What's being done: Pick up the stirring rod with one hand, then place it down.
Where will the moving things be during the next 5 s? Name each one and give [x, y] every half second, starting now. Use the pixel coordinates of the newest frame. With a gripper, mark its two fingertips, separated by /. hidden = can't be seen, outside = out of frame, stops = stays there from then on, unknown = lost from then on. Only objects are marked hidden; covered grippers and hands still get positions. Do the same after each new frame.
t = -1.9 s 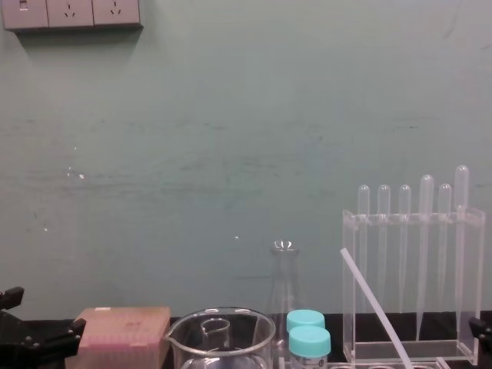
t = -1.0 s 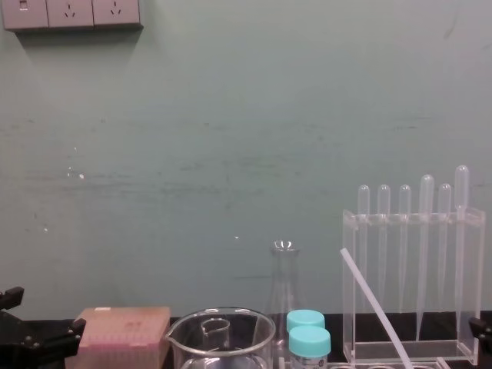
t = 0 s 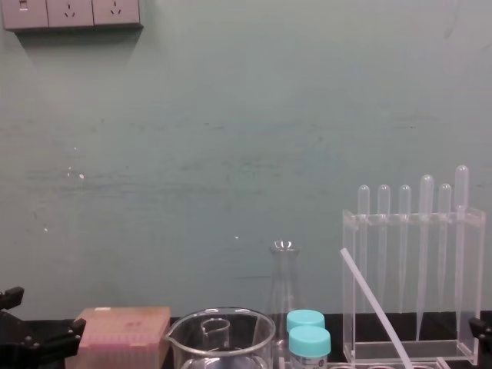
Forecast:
white stirring rod: [390, 333] [390, 333] [390, 333] [390, 333] [390, 333] [390, 333] [390, 333] [390, 333] [392, 332] [384, 303] [379, 246]
right black gripper: [472, 325]/[490, 297] [471, 276]/[490, 248] [407, 261]/[453, 232] [357, 286]/[401, 262] [341, 293]/[381, 273] [340, 294]/[380, 274] [343, 291]/[375, 276] [354, 287]/[368, 279] [360, 285]/[367, 280] [354, 251]/[361, 248] [358, 189]/[365, 185]

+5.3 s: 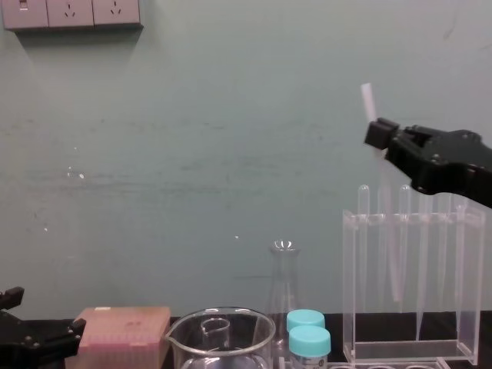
white stirring rod: [383, 192] [394, 207] [406, 222] stops
right black gripper: [370, 134]/[379, 128] [381, 148]/[391, 143] [393, 163]/[402, 158] stops

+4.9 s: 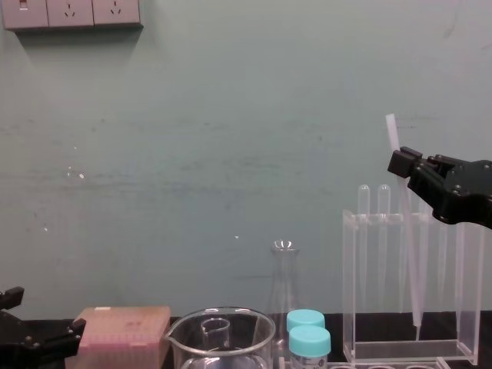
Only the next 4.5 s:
white stirring rod: [405, 221] [405, 221] [413, 240] [416, 259] [399, 277] [392, 314] [391, 321] [390, 325] [388, 332] [388, 332]
right black gripper: [392, 161]/[401, 156] [392, 162]/[401, 157] [398, 181]/[407, 175] [399, 200]/[408, 194] [381, 221]/[390, 216] [370, 262]/[377, 256] [367, 271]/[374, 266] [361, 272]/[375, 262] [353, 273]/[381, 252] [352, 269]/[387, 244]

